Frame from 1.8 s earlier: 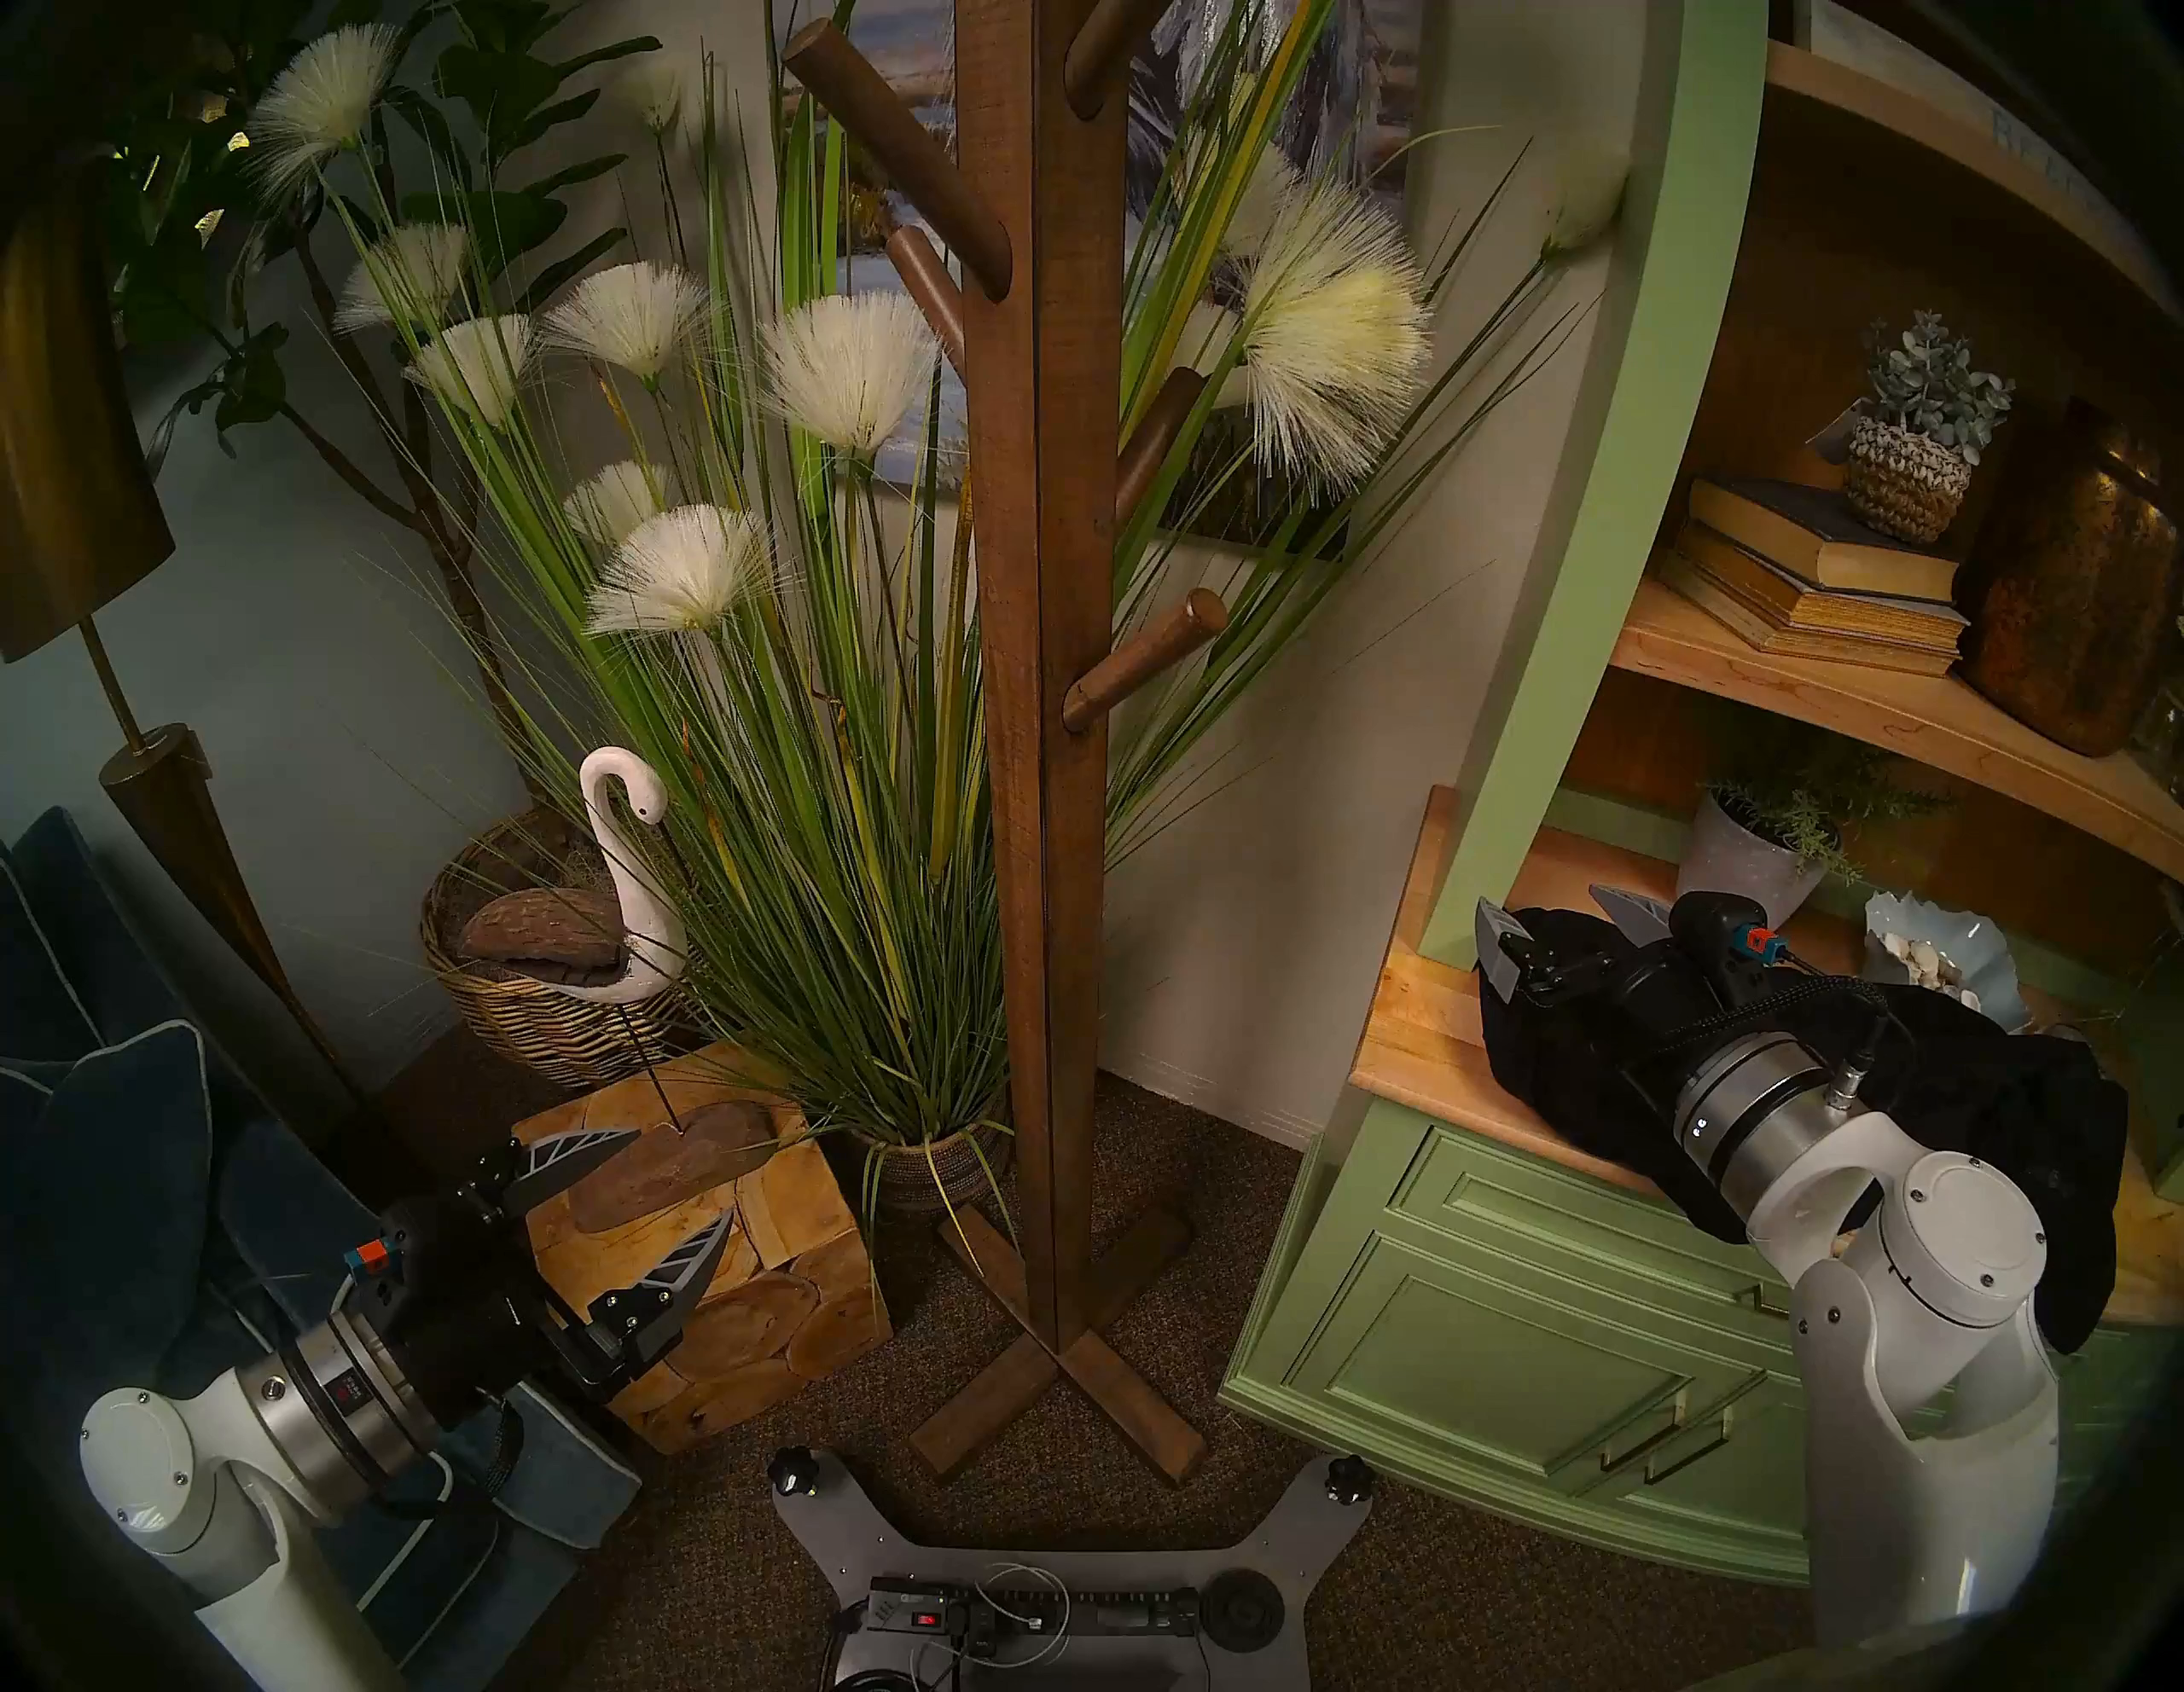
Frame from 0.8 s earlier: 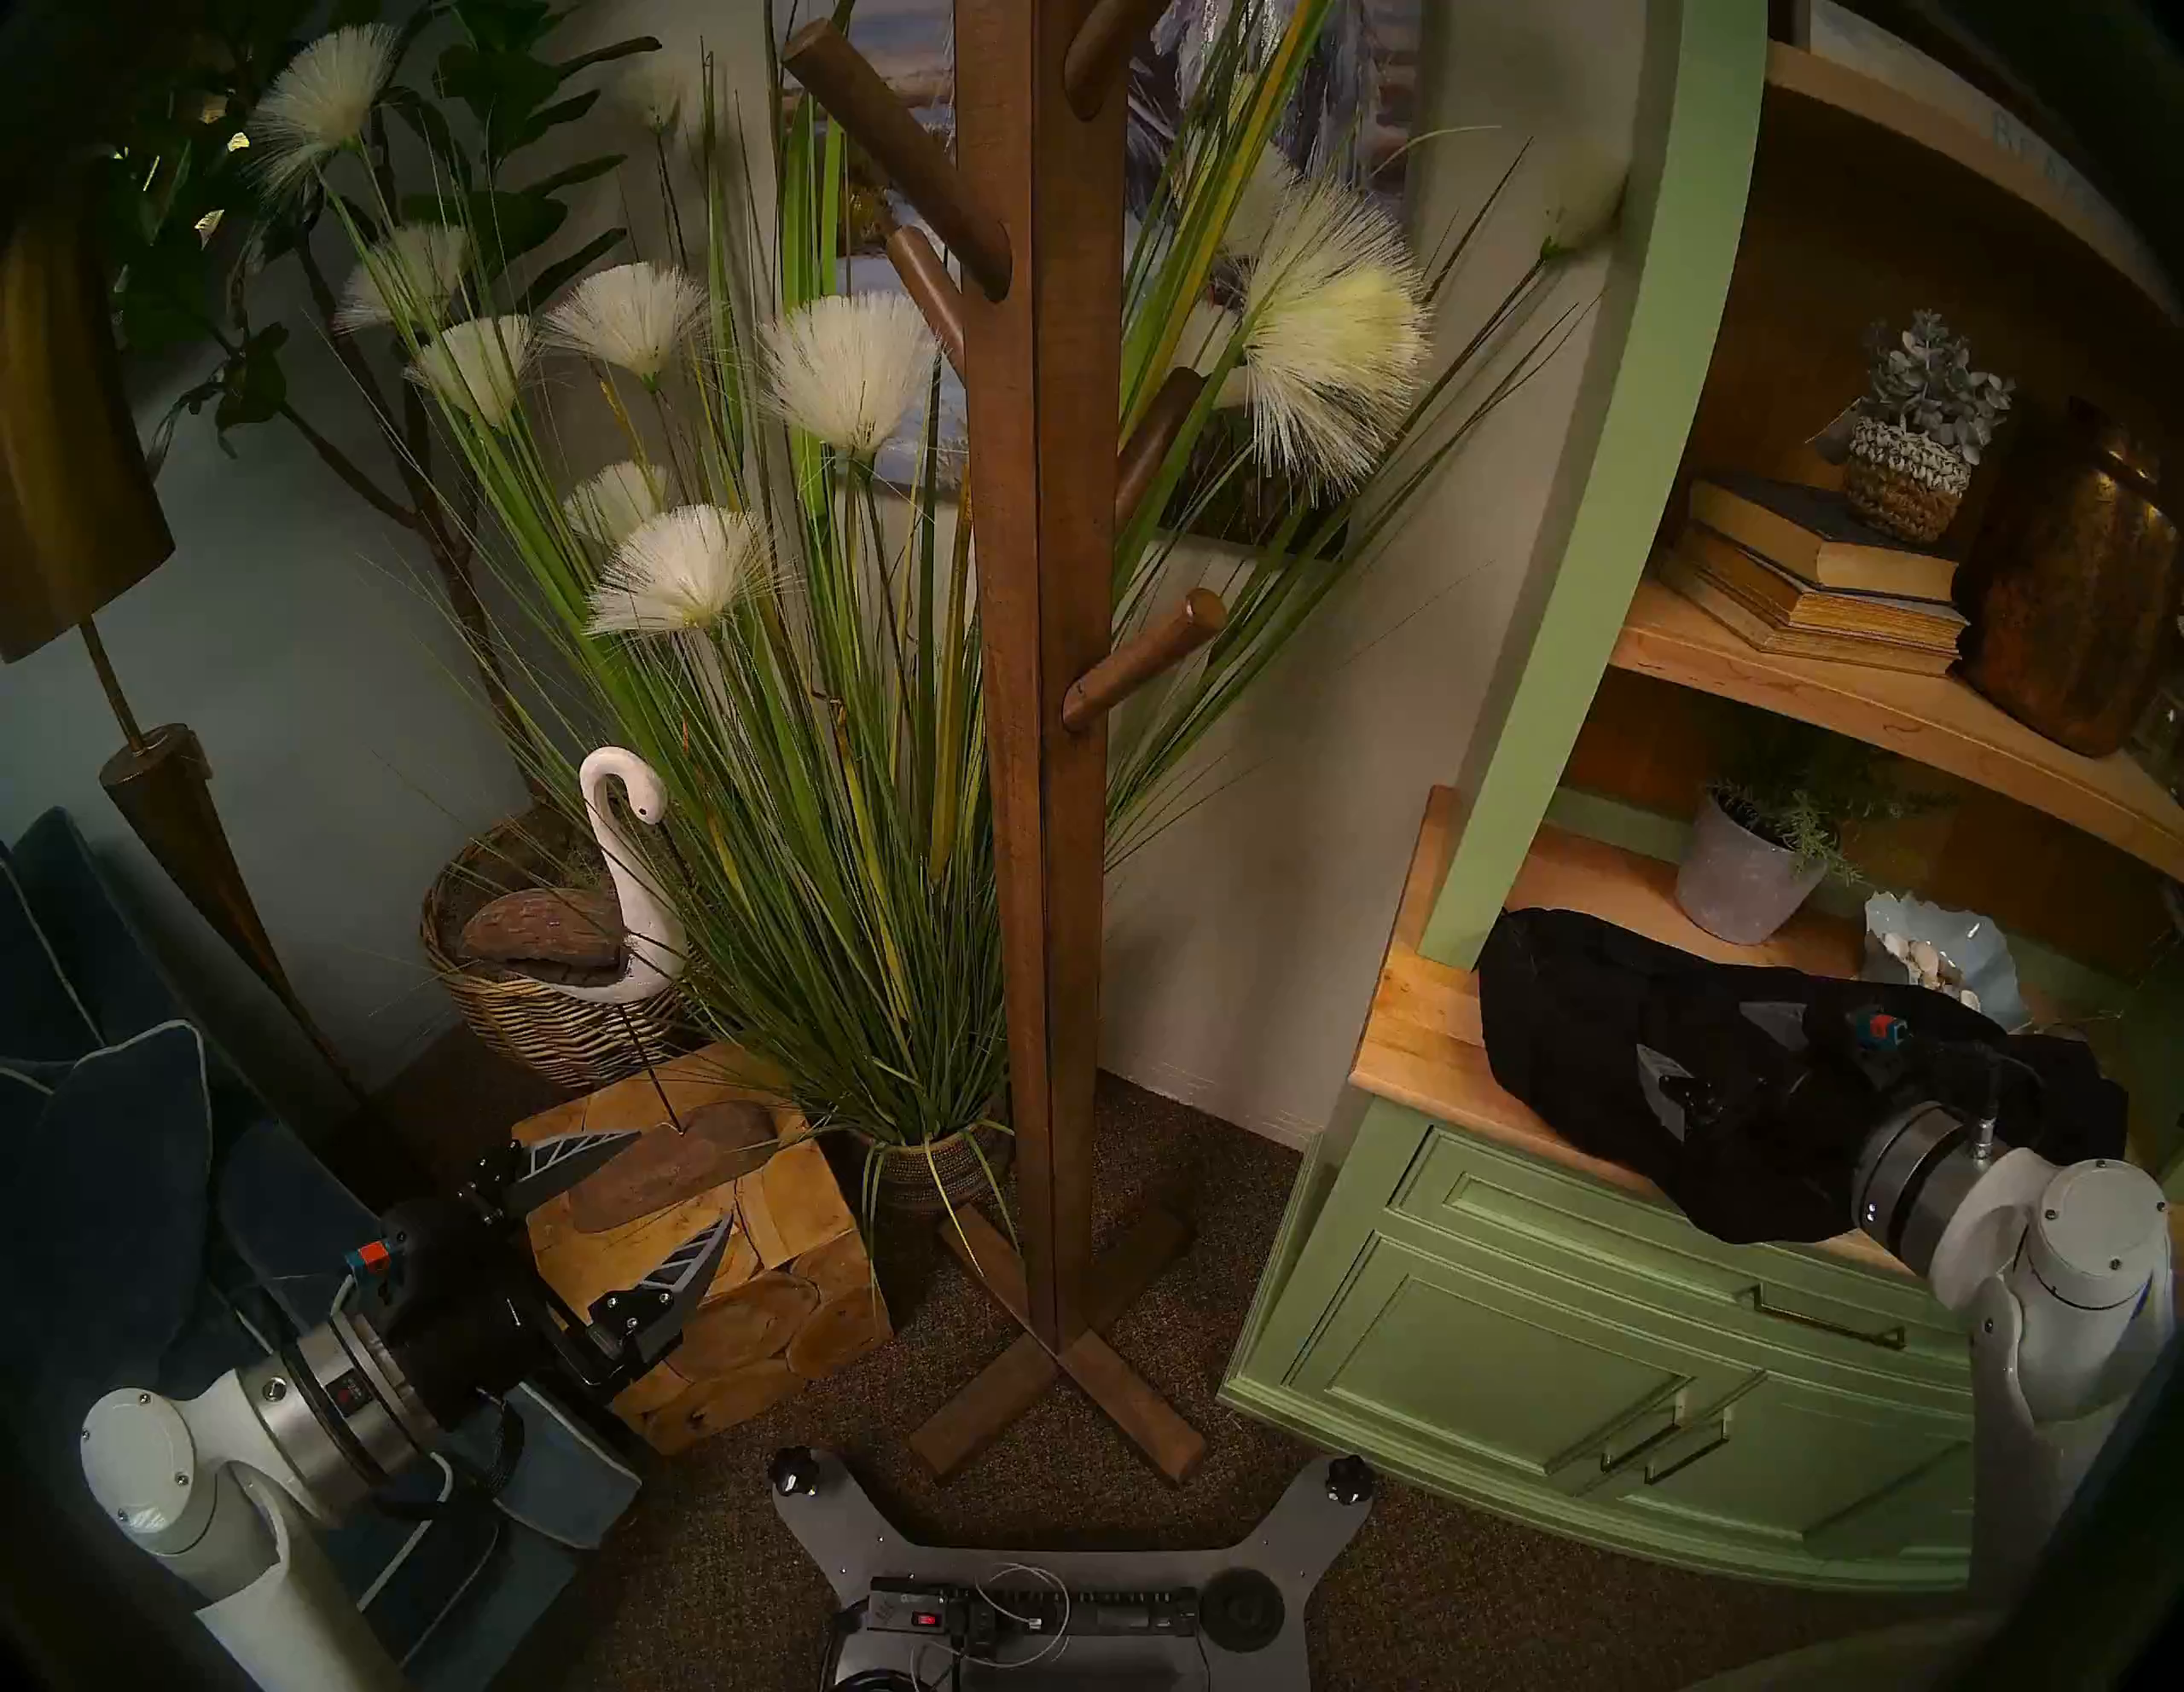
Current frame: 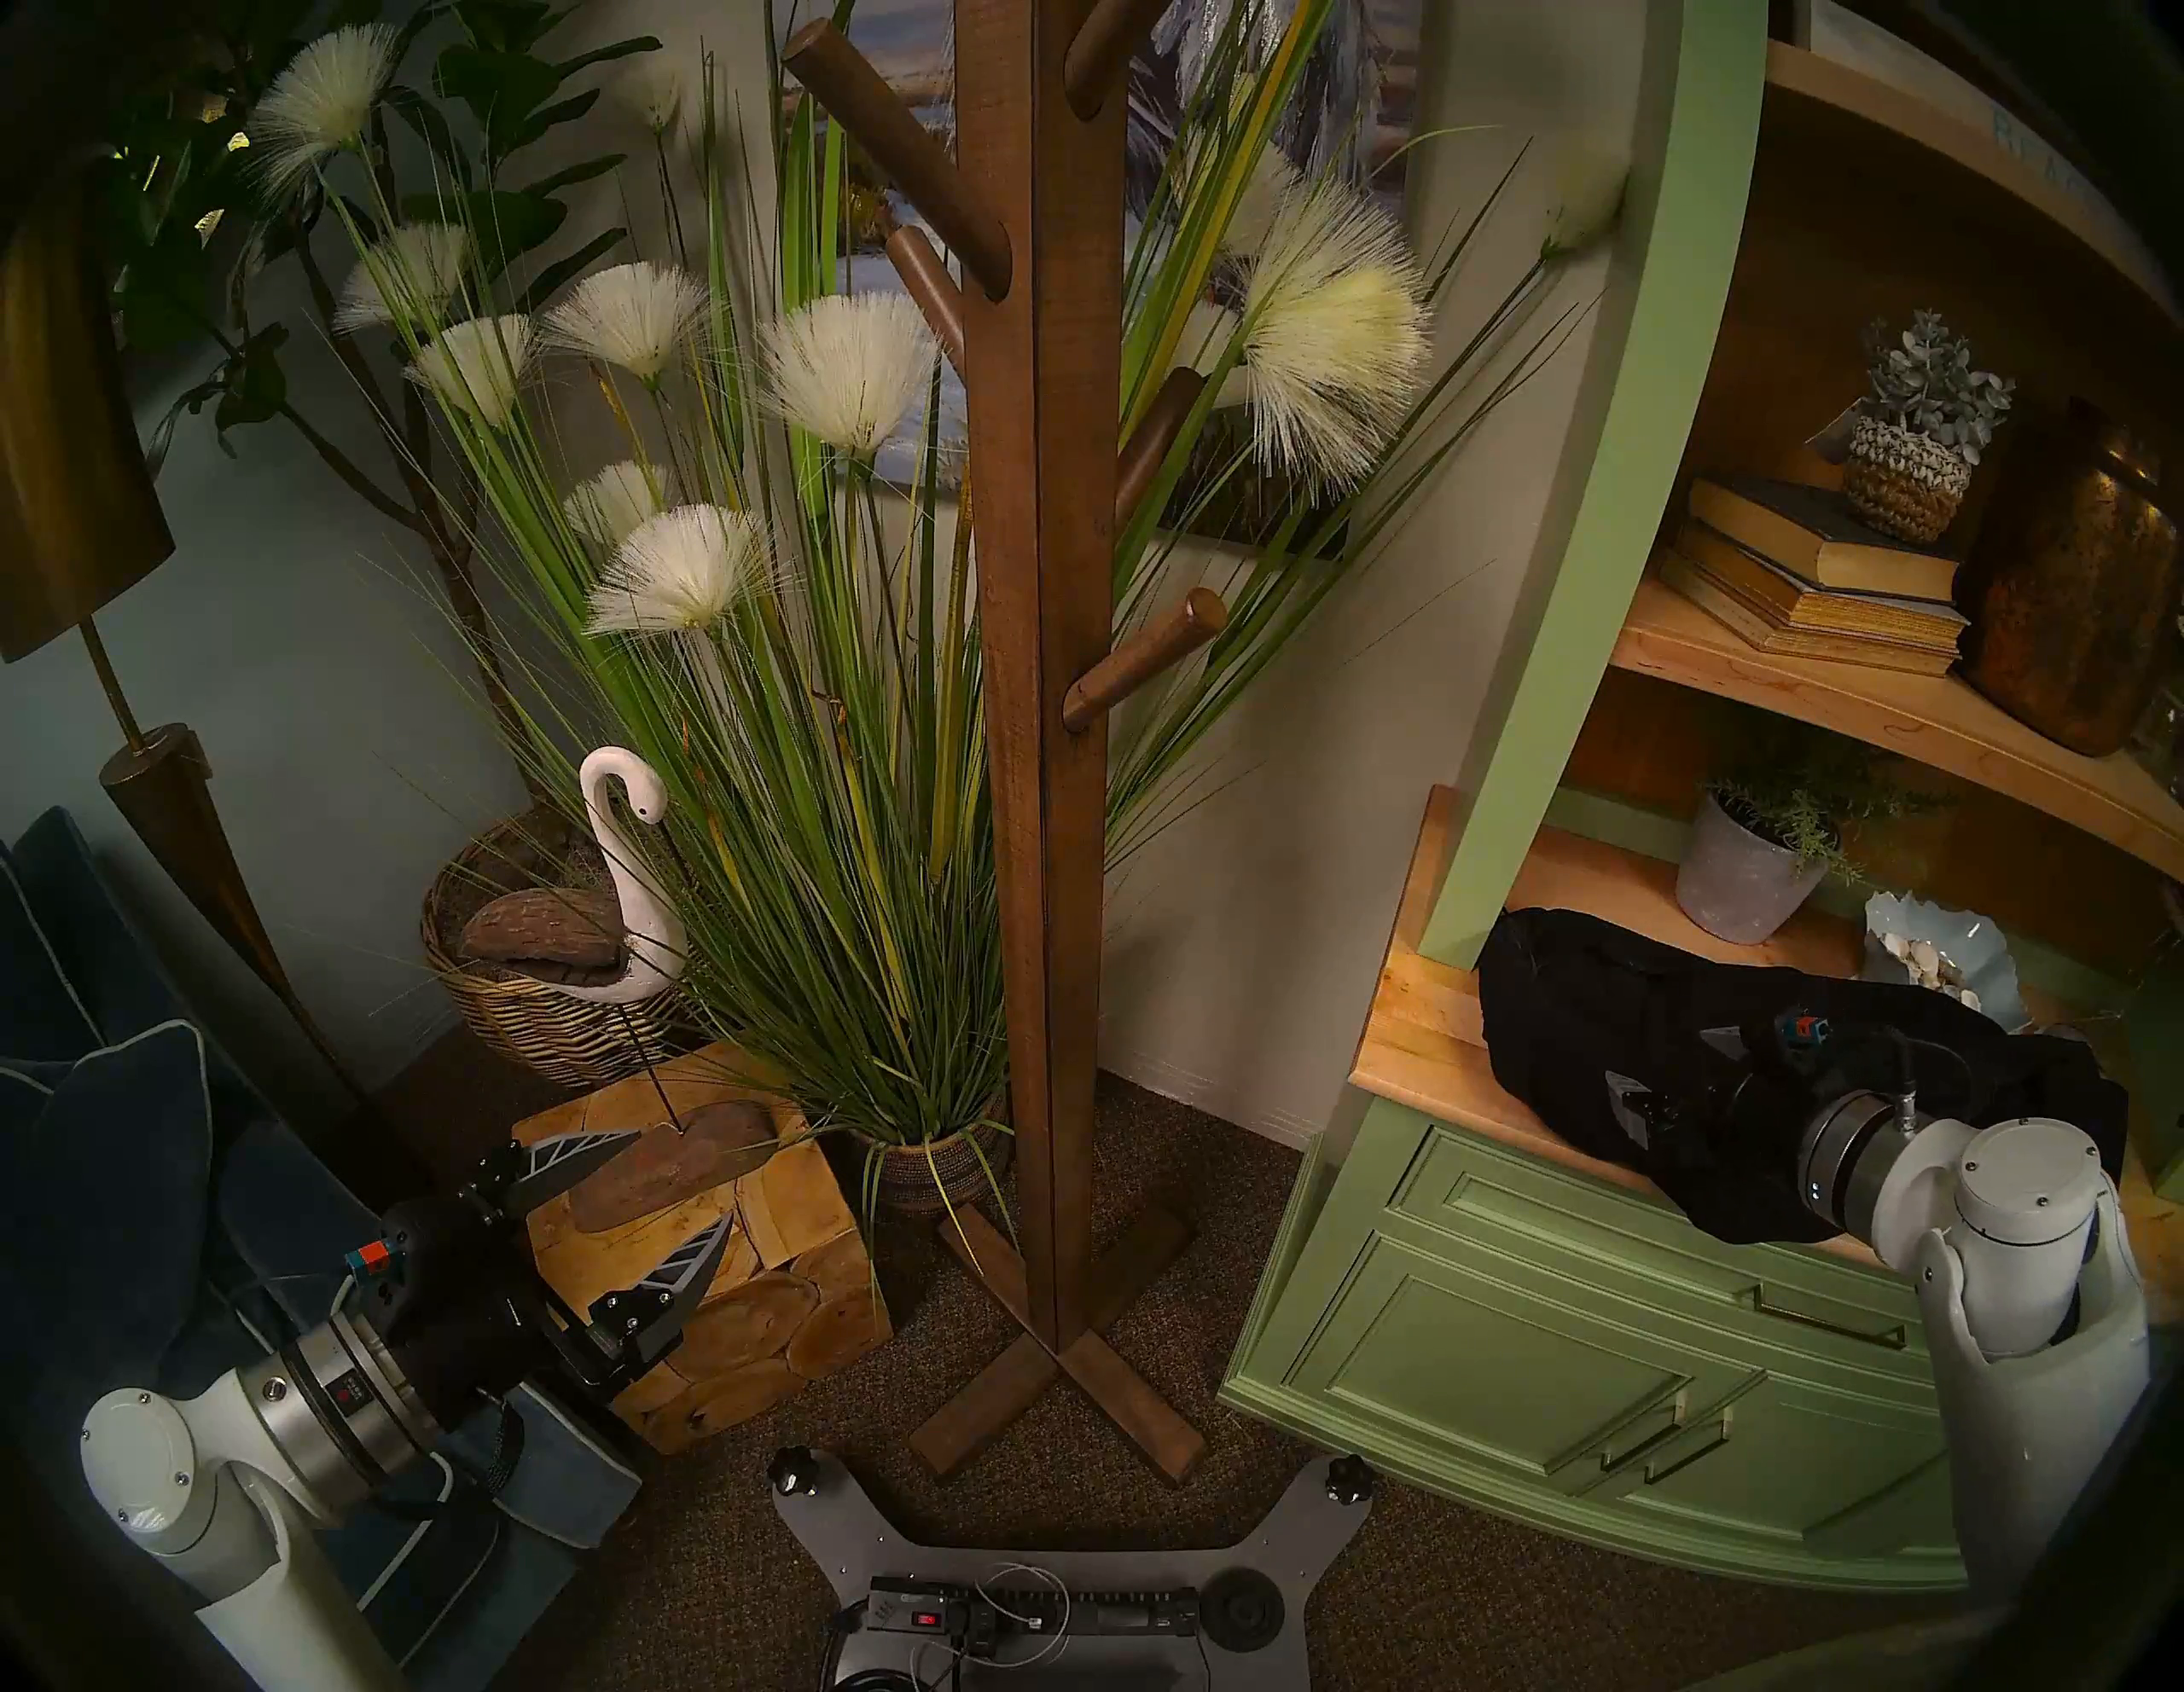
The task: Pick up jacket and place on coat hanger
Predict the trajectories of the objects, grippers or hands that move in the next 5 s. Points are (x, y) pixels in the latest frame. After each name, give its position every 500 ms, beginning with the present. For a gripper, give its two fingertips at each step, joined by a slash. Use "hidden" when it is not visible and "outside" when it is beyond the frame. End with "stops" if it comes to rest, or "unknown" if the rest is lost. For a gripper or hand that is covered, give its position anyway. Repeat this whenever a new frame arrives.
black jacket: (1798, 1088) (1798, 1088) (1800, 1092) (1800, 1096) (1789, 1103) (1803, 1111) (1826, 1116) (1822, 1102) (1755, 1086) (1622, 1070) (1542, 1018)
robot's right gripper: (1745, 1060)/(1652, 1100) (1757, 1078)/(1666, 1116) (1723, 1110)/(1674, 1129) (1702, 1117)/(1700, 1118) (1637, 1113)/(1635, 1114) (1679, 1065)/(1676, 1066) (1751, 1040)/(1748, 1040) (1769, 996)/(1766, 996) (1739, 909)/(1735, 910) (1733, 838)/(1729, 838) (1691, 742)/(1687, 743)

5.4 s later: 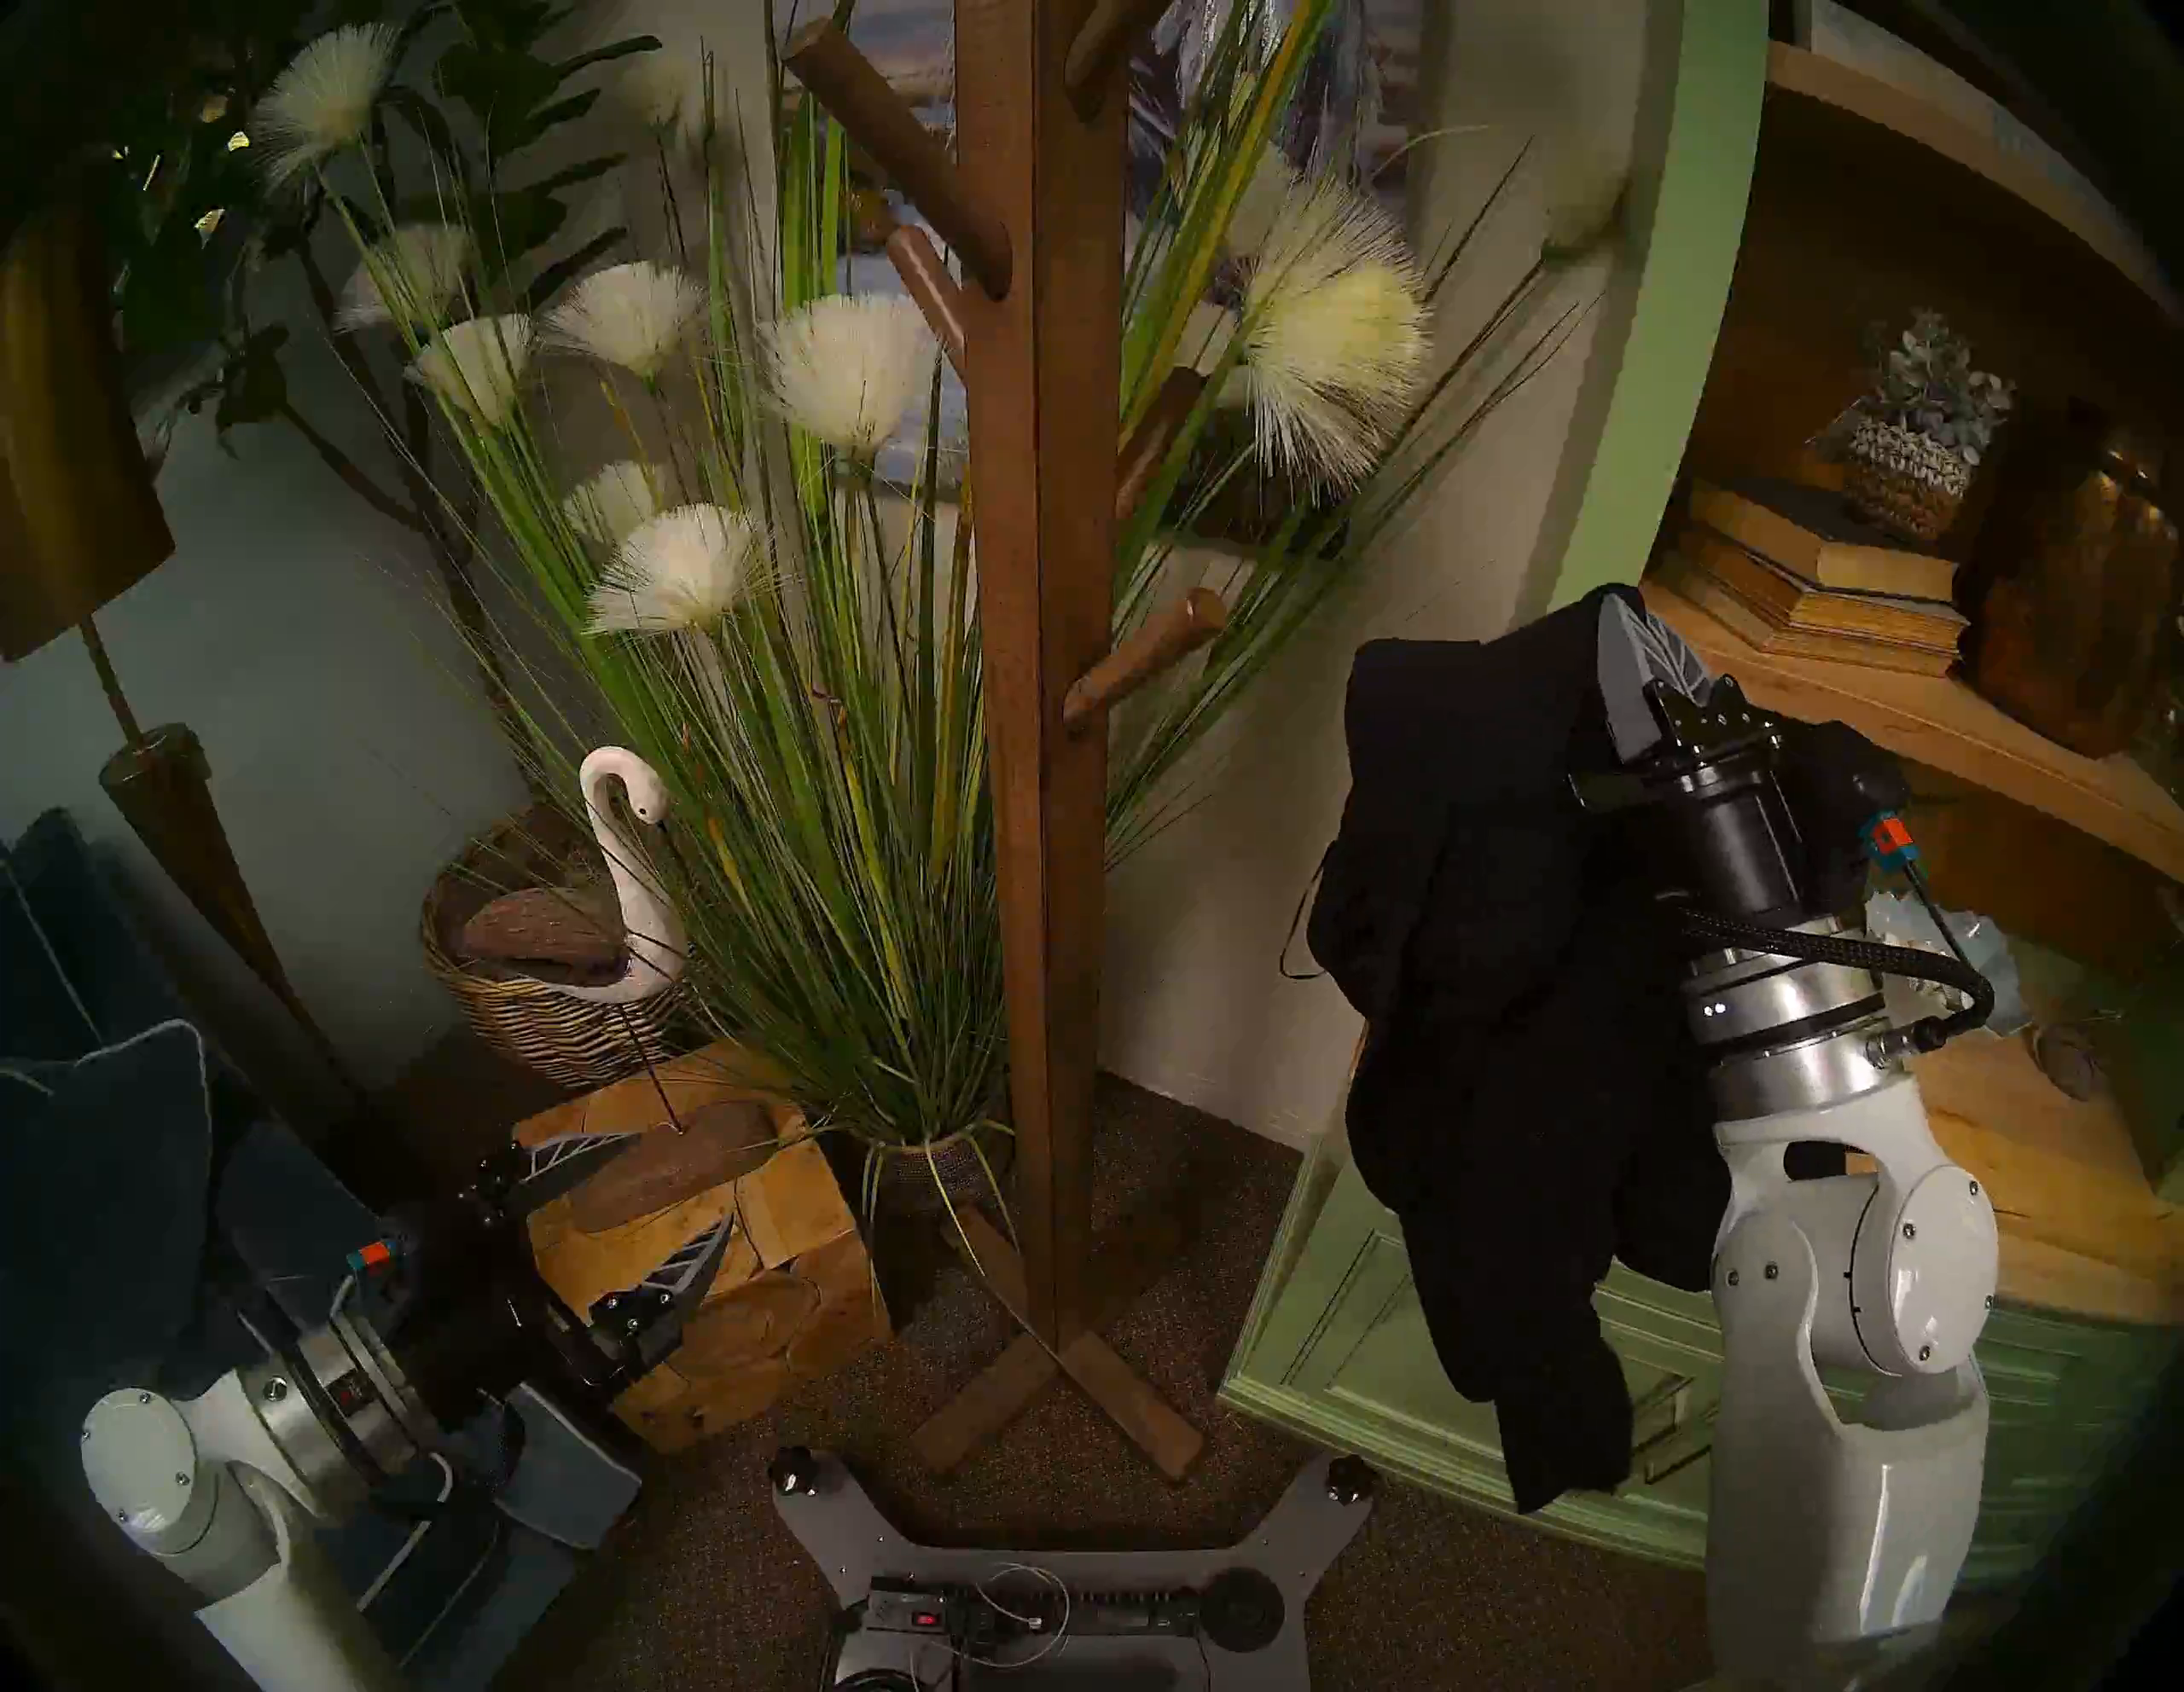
black jacket: (1525, 996) (1436, 921) (1394, 897) (1350, 899) (1307, 904) (1256, 923) (1235, 960) (1218, 982) (1218, 993) (1232, 976) (1204, 984)
robot's right gripper: (1653, 674)/(1649, 674) (1613, 583)/(1609, 583) (1533, 544)/(1528, 544) (1481, 546)/(1476, 546) (1432, 557)/(1427, 558) (1348, 514)/(1344, 515) (1352, 636)/(1348, 637) (1352, 660)/(1348, 662) (1363, 671)/(1359, 673) (1441, 708)/(1433, 711) (1509, 739)/(1463, 755)

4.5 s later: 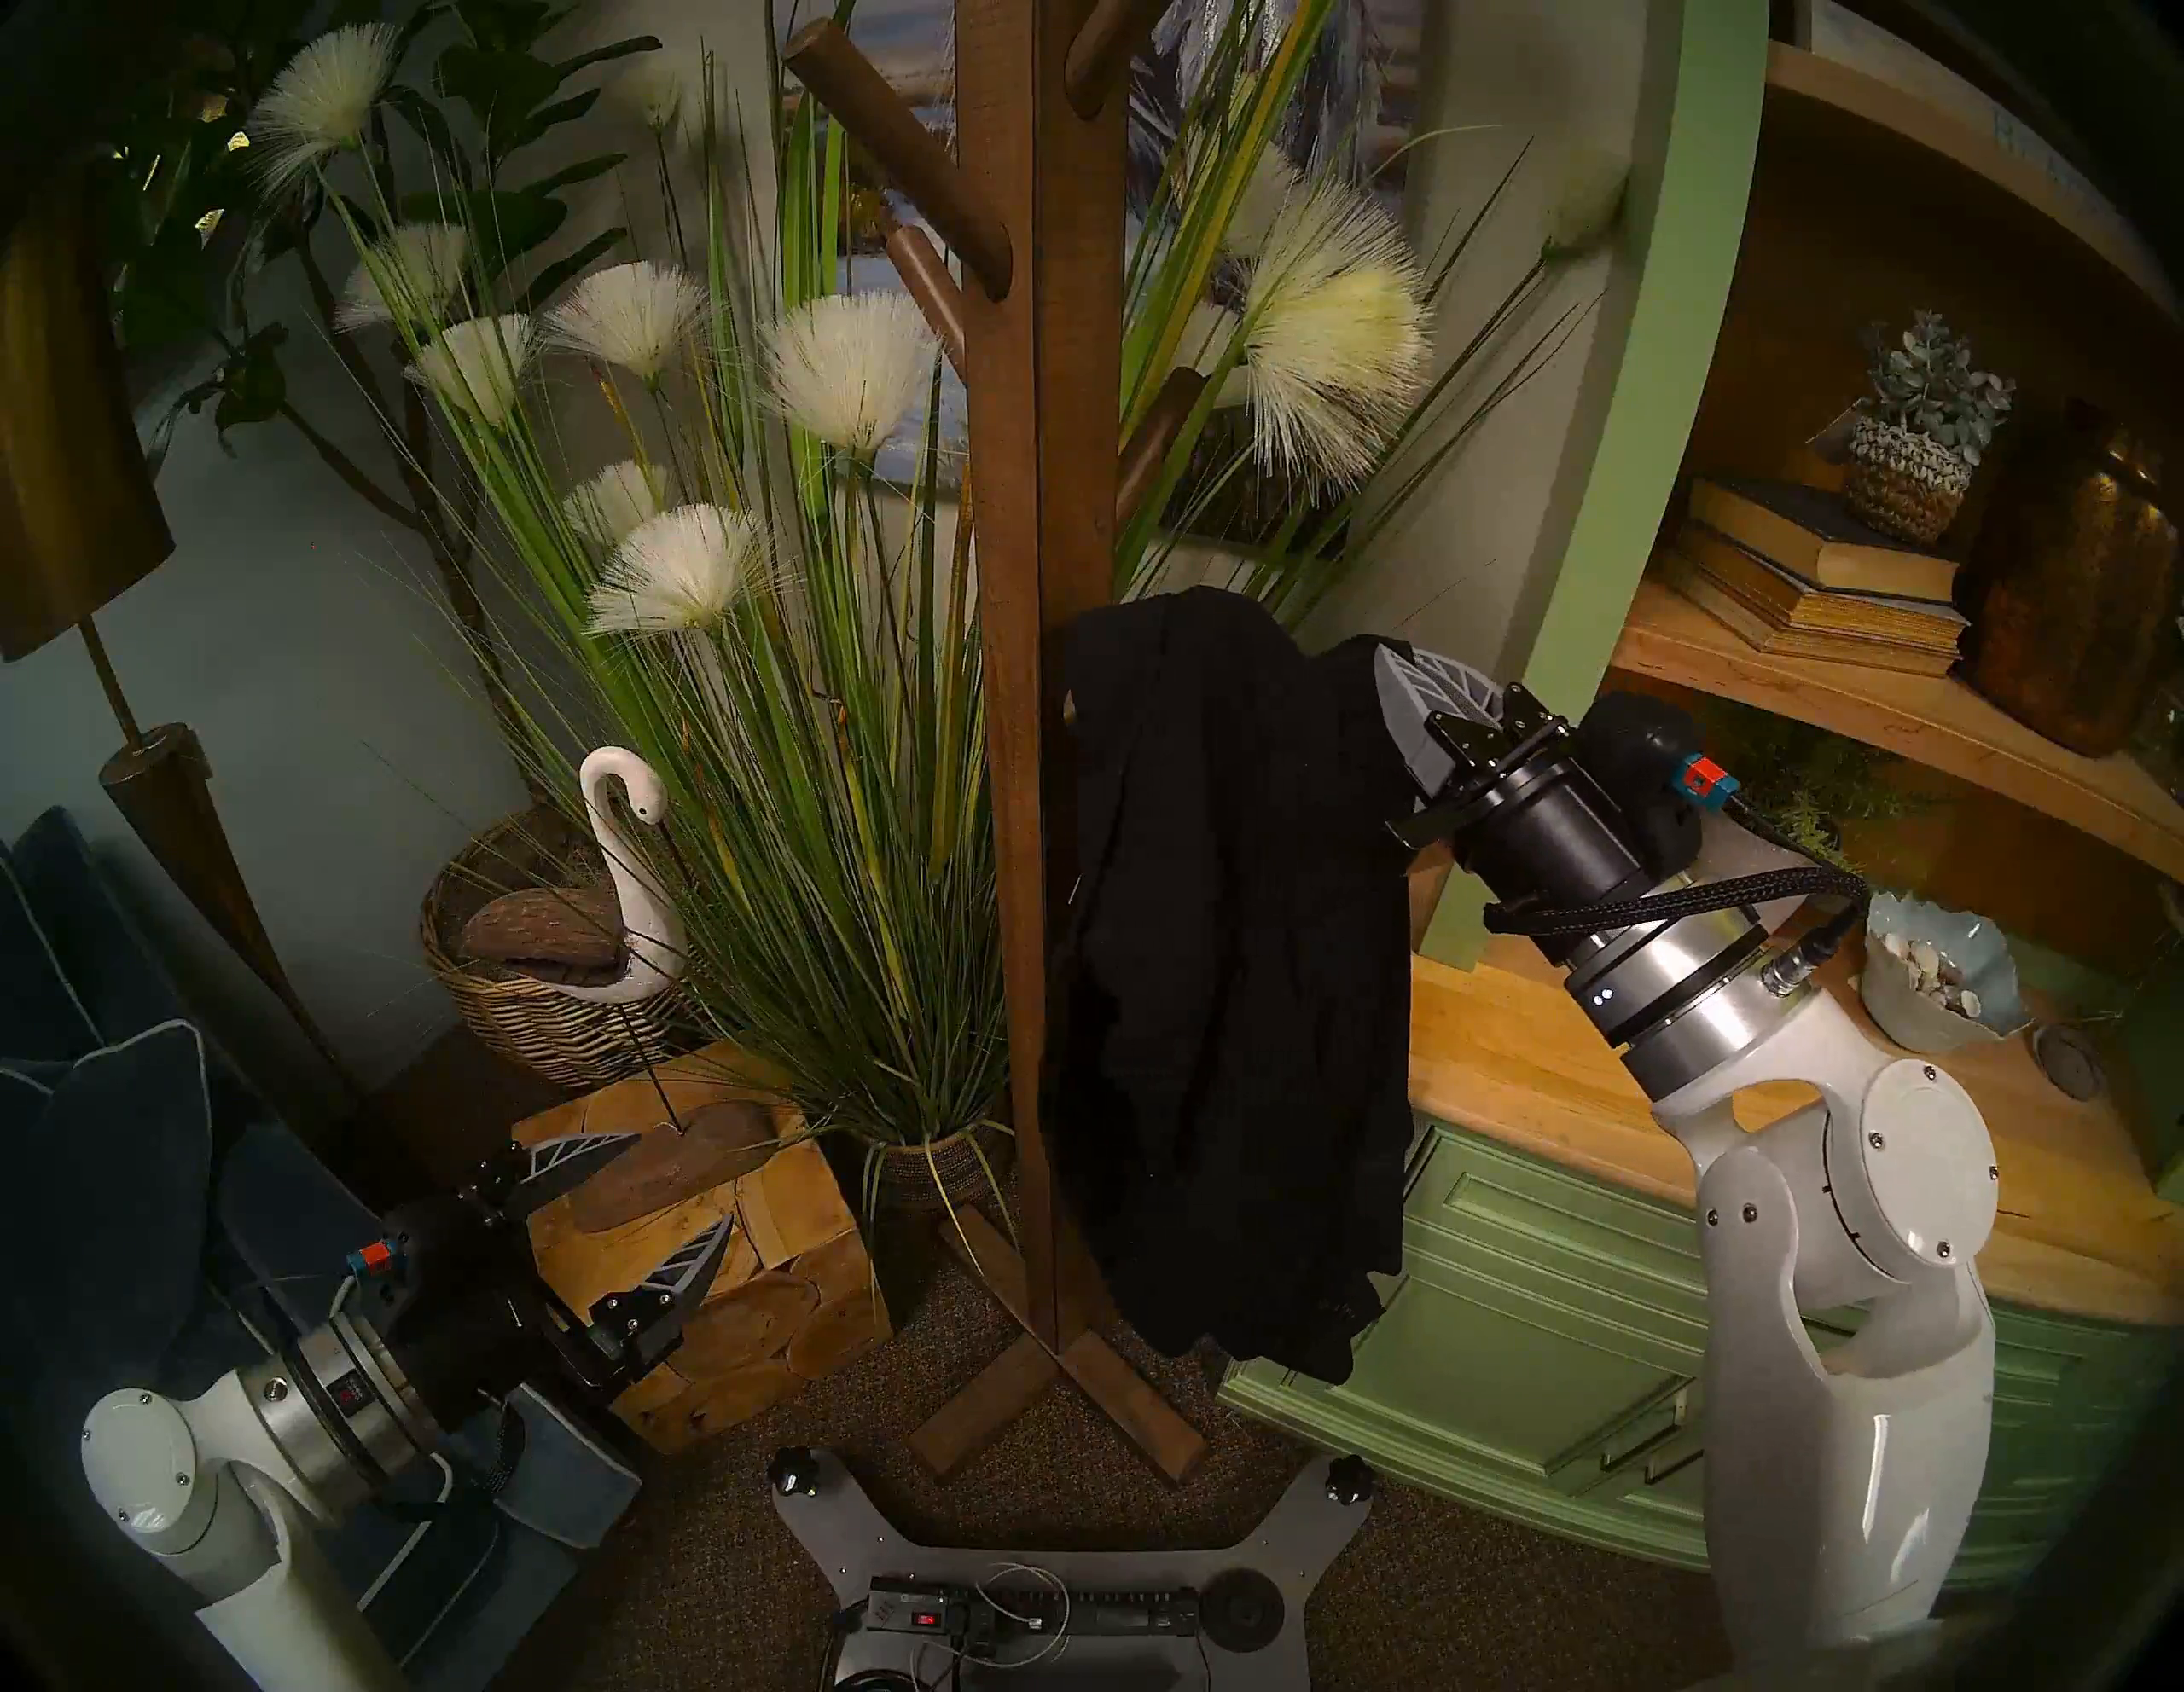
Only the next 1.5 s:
black jacket: (1232, 976) (1204, 984) (1176, 993) (1153, 999)
robot's right gripper: (1441, 708)/(1433, 711) (1509, 739)/(1463, 755) (1602, 796)/(1494, 838) (1637, 824)/(1532, 865)

